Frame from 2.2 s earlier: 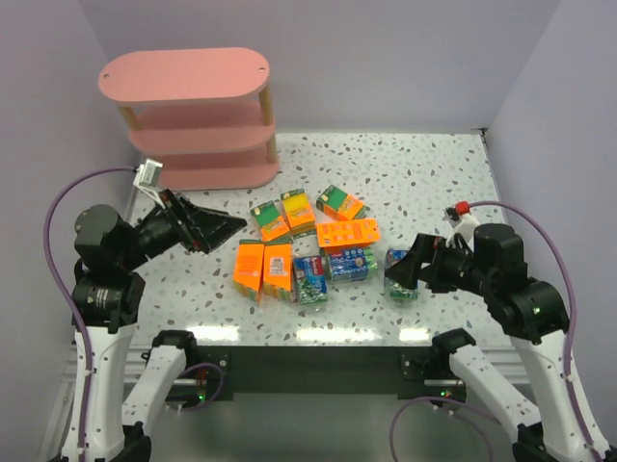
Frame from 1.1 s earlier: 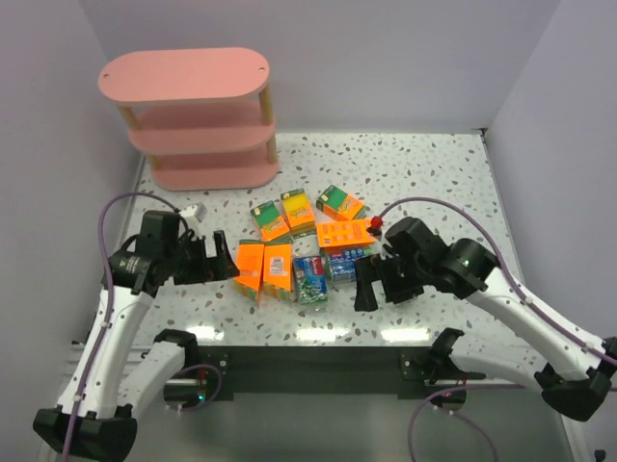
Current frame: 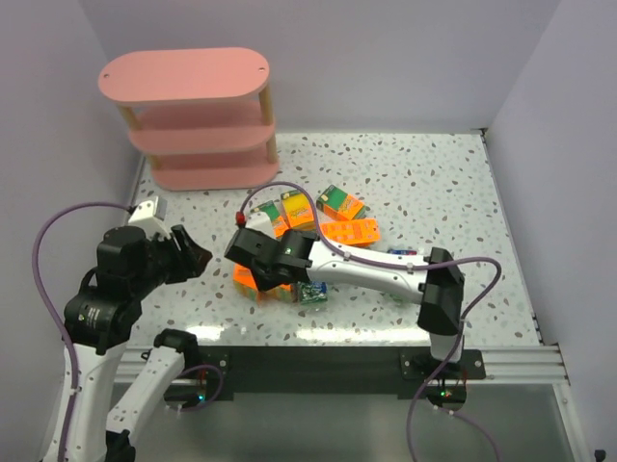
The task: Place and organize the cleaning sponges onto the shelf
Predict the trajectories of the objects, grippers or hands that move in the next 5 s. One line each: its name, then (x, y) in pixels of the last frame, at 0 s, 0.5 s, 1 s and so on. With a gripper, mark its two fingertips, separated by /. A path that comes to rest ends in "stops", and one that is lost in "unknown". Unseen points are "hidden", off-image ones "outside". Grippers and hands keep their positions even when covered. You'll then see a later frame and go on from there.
large orange sponge pack: (249, 269) (249, 269) (250, 269) (239, 267) (233, 267) (234, 267) (234, 267) (231, 265) (239, 243) (248, 219) (252, 201)
large orange sponge pack: (279, 270) (279, 270) (289, 270) (311, 266) (320, 265) stops
large orange sponge pack: (348, 236) (348, 236) (354, 234) (368, 227) (374, 224) stops
blue and green sponge pack: (309, 280) (309, 280) (320, 279) (342, 275) (351, 273) stops
blue and green sponge pack: (351, 265) (351, 265) (358, 263) (376, 256) (385, 252) stops
blue and green sponge pack: (401, 275) hidden hidden (413, 275) stops
robot's left gripper: (194, 255)/(211, 252) (186, 260)/(204, 256) (182, 262)/(202, 258) (184, 265)/(204, 261) (176, 264)/(211, 255) (153, 252)/(187, 238) (151, 260)/(184, 246) (149, 266)/(183, 251) (158, 271)/(190, 257) (217, 260)/(234, 252) (239, 256)/(244, 250)
robot's right gripper: (266, 278)/(266, 278) (261, 274)/(261, 274) (265, 268)/(265, 268) (301, 268)/(301, 268) (251, 281)/(275, 270) (240, 304)/(263, 292) (235, 295)/(253, 287) (251, 289)/(254, 288) (261, 286)/(261, 286) (266, 248)/(266, 248) (259, 239)/(259, 239)

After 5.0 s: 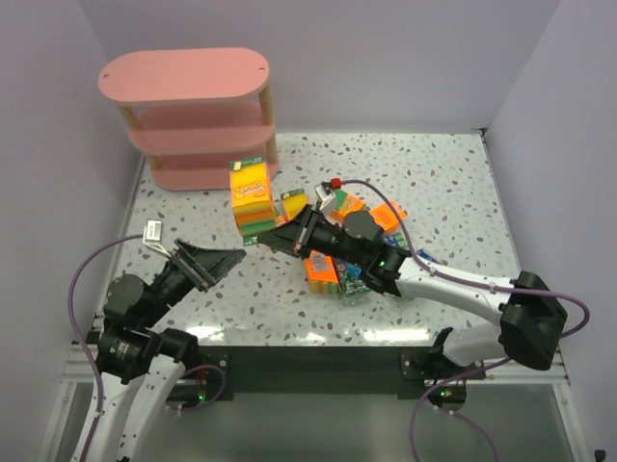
large orange sponge pack: (253, 199) (247, 202) (248, 202) (247, 202) (244, 202) (245, 200) (238, 199) (229, 167) (224, 137) (230, 127) (230, 119)
robot's left gripper: (240, 255)/(244, 249) (240, 242)/(242, 238) (239, 241)/(241, 237) (237, 247)/(240, 242) (240, 244)/(242, 239) (243, 237)/(243, 237) (236, 234)/(236, 234) (241, 209)/(241, 209) (219, 167)/(219, 167) (222, 151)/(222, 151) (223, 145)/(223, 145)
robot's right gripper: (258, 238)/(259, 238) (255, 244)/(255, 244) (252, 243)/(252, 243) (251, 243)/(251, 243) (249, 241)/(250, 241) (246, 241)/(246, 241) (257, 241)/(265, 253) (330, 270)/(337, 274) (328, 272)/(347, 274) (321, 261)/(345, 265) (307, 260)/(333, 262)

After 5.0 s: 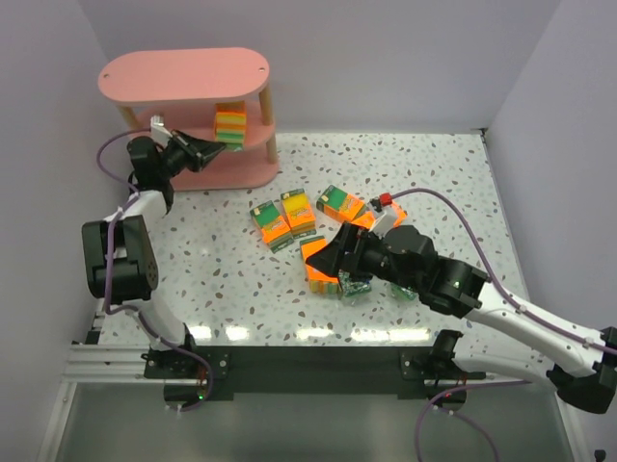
robot's left gripper: (224, 144)/(224, 144) (236, 149)/(236, 149) (235, 146)/(236, 131) (236, 168)/(237, 147) (237, 156)/(237, 155) (241, 138)/(241, 138) (242, 131)/(242, 131) (240, 147)/(241, 137) (229, 178)/(241, 168) (228, 207)/(243, 196) (228, 215)/(244, 206)
robot's right gripper: (307, 260)/(332, 261) (312, 261)/(336, 262) (313, 261)/(337, 261) (311, 261)/(335, 262) (310, 261)/(335, 262) (311, 260)/(336, 261) (313, 259)/(338, 260) (317, 258)/(347, 258) (304, 253)/(337, 241) (302, 261)/(331, 245) (306, 256)/(325, 247)

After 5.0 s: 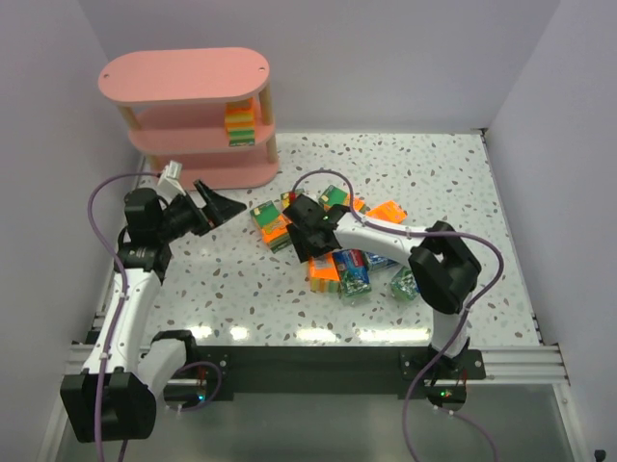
large orange sponge pack: (322, 264) (310, 242) (302, 203) (297, 184) (299, 181) (290, 177) (250, 165) (210, 151) (203, 136) (201, 121) (205, 117)
robot's left gripper: (228, 215)/(244, 205) (232, 219)/(248, 211) (267, 231)/(277, 226) (277, 225)/(287, 218) (286, 216)/(290, 213) (288, 212)/(288, 212) (235, 193)/(235, 193) (204, 180)/(204, 180) (202, 165)/(202, 165) (198, 145)/(198, 145) (209, 137)/(209, 137)
robot's right gripper: (306, 256)/(326, 247) (300, 222)/(319, 224) (301, 181)/(309, 195) (302, 164)/(306, 180) (305, 163)/(308, 178) (307, 159)/(312, 182) (344, 150)/(350, 175) (368, 163)/(376, 187) (367, 169)/(376, 193) (368, 171)/(377, 195) (367, 176)/(376, 199)

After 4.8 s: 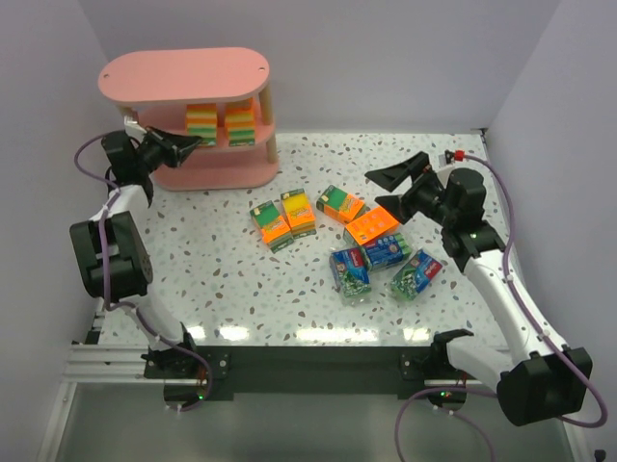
large orange sponge pack: (202, 116) (211, 118) (213, 120) (210, 124) (210, 125) (209, 116) stops
large orange sponge pack: (374, 224) (374, 224) (374, 224) (374, 224) (374, 224) (374, 224) (374, 224) (374, 224) (372, 224) (374, 220) (392, 209)
robot's left gripper: (201, 138)/(201, 138) (212, 141)/(212, 139) (209, 144)/(211, 123) (214, 174)/(217, 151) (203, 163)/(207, 142) (201, 153)/(204, 131) (208, 166)/(211, 143) (216, 197)/(222, 180) (223, 217)/(229, 200) stops
robot's right gripper: (367, 174)/(376, 197) (367, 176)/(376, 200) (367, 177)/(376, 200) (366, 182)/(376, 205) (367, 182)/(376, 205) (366, 182)/(375, 206) (363, 194)/(380, 216) (389, 205)/(420, 217) (392, 207)/(411, 213) (384, 205)/(385, 205) (384, 188)/(384, 188)

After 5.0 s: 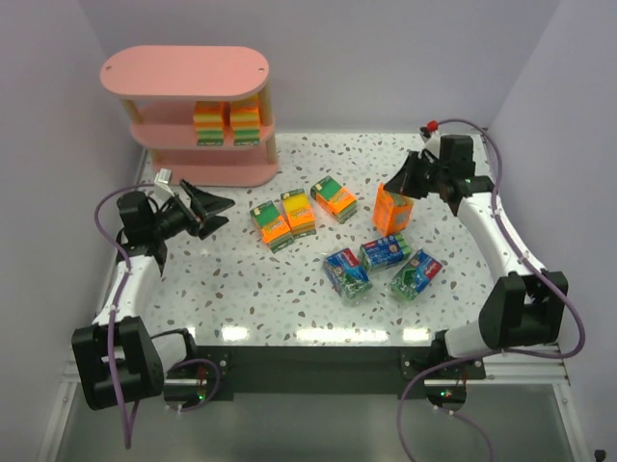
large orange sponge pack: (392, 209) (309, 237) (304, 249) (289, 263) (285, 266) (283, 266) (282, 266) (282, 266) (283, 266) (283, 266) (282, 256)
robot's left gripper: (227, 218)/(233, 202) (226, 219)/(233, 202) (221, 222)/(231, 205) (225, 248)/(237, 231) (229, 252)/(242, 235) (230, 233)/(245, 216) (241, 258)/(257, 232) (272, 260)/(293, 232) (273, 279)/(291, 252) (271, 277)/(279, 262) (272, 265)/(273, 264)
robot's right gripper: (384, 188)/(384, 188) (322, 210)/(322, 210) (297, 234)/(297, 234) (256, 275)/(269, 264) (256, 275)/(277, 259) (279, 227)/(312, 216) (322, 225)/(358, 220) (345, 236)/(382, 230) (347, 238)/(383, 232) stops

